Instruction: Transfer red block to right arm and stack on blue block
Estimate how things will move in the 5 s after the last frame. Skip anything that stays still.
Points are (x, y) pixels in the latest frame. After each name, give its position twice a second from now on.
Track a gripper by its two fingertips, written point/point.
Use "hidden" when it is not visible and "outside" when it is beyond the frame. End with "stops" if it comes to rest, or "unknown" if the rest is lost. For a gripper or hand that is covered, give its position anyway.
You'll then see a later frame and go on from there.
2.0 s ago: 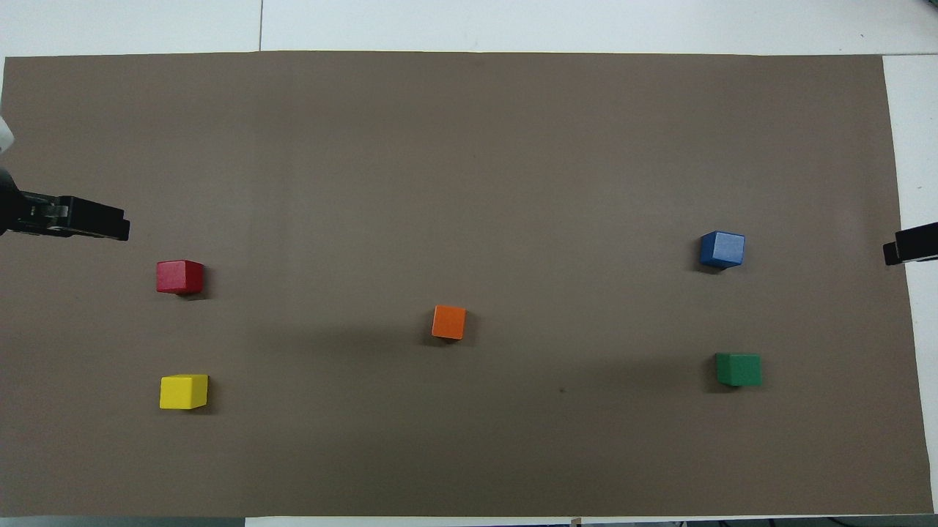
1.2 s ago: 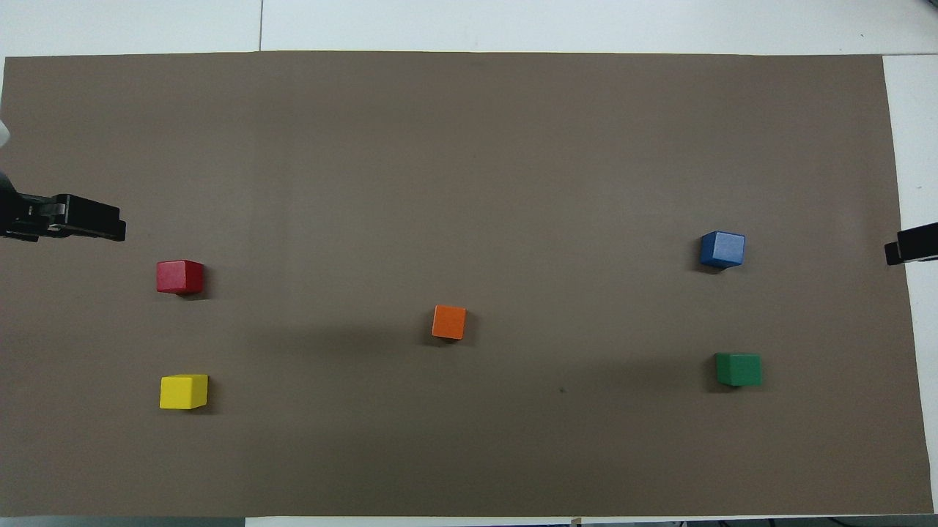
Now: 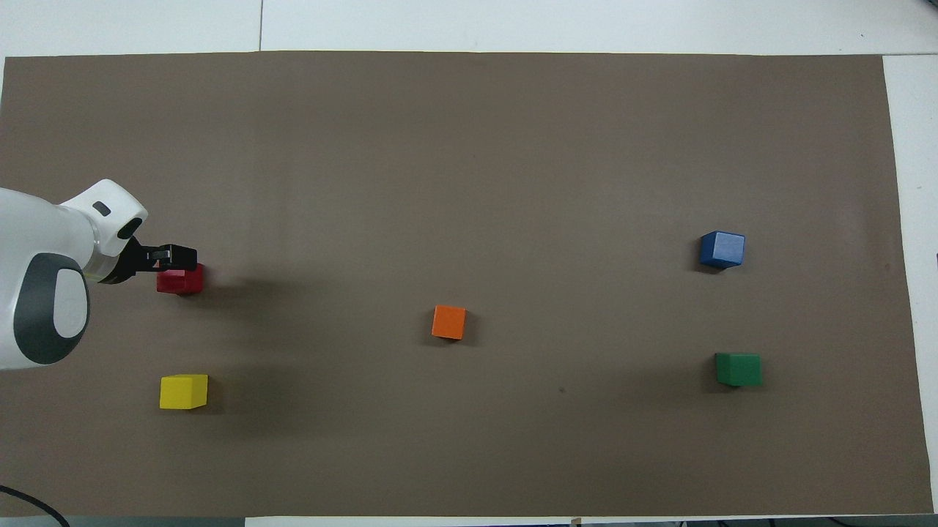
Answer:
red block: (180, 277) (180, 277) (180, 277) (217, 283) (289, 299) (441, 325) (549, 359) (547, 386) (552, 395) (551, 398) (566, 391)
robot's left gripper: (190, 262)/(133, 267) (198, 267)/(144, 272) (200, 275)/(164, 279) (206, 274)/(175, 285) (311, 276)/(287, 309) (462, 286)/(452, 331) (562, 335)/(562, 381) (559, 362)/(560, 408) (562, 367)/(564, 413) (558, 370)/(560, 417) (493, 299)/(505, 374)
robot's right gripper: outside outside/(862, 255) (820, 270)/(771, 280) (743, 270)/(730, 280) (673, 289)/(695, 299) (610, 337)/(663, 346) (553, 366)/(610, 371) (523, 371)/(583, 379) (522, 381)/(571, 387) (527, 393)/(560, 396) (547, 387)/(580, 389)

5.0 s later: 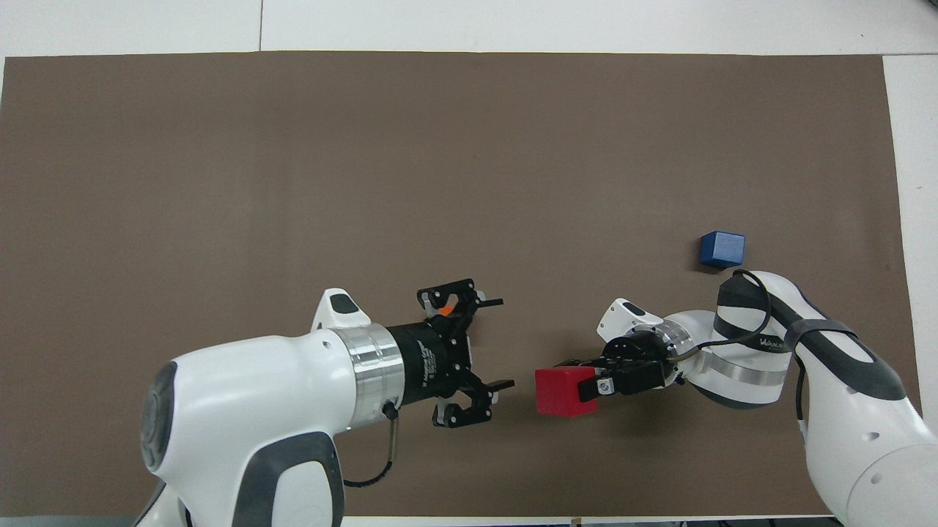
red block: (566, 391) (594, 351) (660, 292) (699, 260) (737, 234) (748, 227) (736, 231) stops
robot's left gripper: (494, 299)/(506, 375) (376, 254)/(375, 319) (255, 238)/(219, 290) (194, 231)/(124, 253) (187, 237)/(114, 248) (173, 240)/(98, 242) (164, 240)/(89, 243) stops
robot's right gripper: (547, 387)/(580, 389) (568, 353)/(599, 350) (642, 295)/(658, 290) (707, 261)/(694, 262) (755, 226)/(726, 231) (767, 222)/(733, 225) (749, 227)/(717, 225) (744, 234)/(712, 232) (745, 233)/(714, 230) (763, 233)/(709, 227) (775, 229)/(719, 223)

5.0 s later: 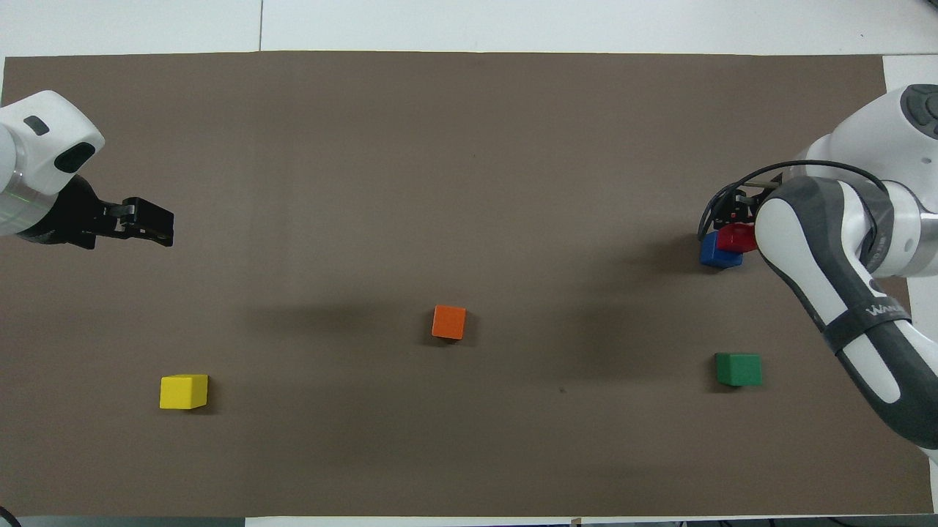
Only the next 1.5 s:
robot's right gripper: (775, 229)/(719, 223) (845, 187)/(776, 183) (934, 211)/(852, 220) outside/(870, 265)

